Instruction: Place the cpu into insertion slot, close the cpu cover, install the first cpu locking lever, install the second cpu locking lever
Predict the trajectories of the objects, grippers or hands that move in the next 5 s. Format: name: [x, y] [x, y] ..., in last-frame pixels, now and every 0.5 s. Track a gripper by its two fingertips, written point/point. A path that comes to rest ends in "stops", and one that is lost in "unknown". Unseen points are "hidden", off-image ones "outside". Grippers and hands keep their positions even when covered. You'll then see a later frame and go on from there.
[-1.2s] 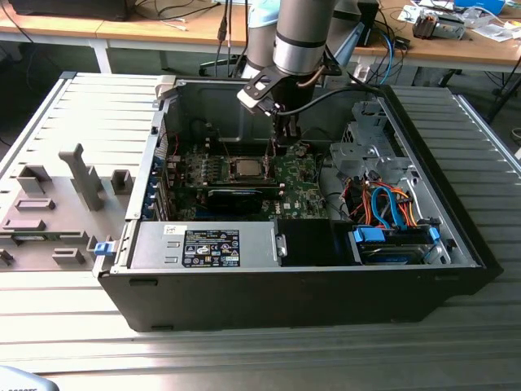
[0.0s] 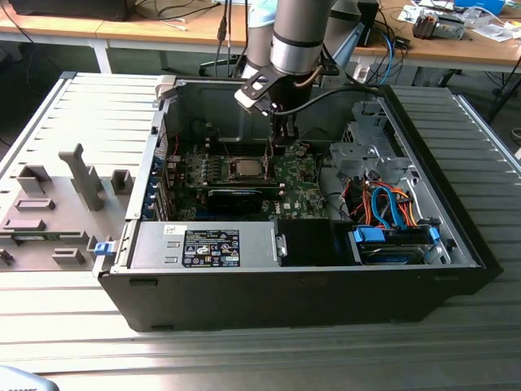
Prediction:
metal CPU socket cover: [268, 156] [267, 156] [262, 159] [251, 166] stops

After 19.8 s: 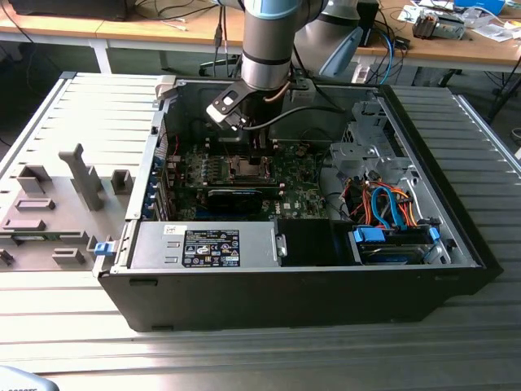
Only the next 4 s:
gripper: [254, 165]/[254, 165] [254, 165]/[254, 165] [254, 165]/[254, 165] [254, 166]/[254, 166] [254, 167]/[254, 166] [253, 167]/[253, 167] [251, 164]/[251, 164] [245, 164]/[245, 164] [243, 166]/[243, 166]

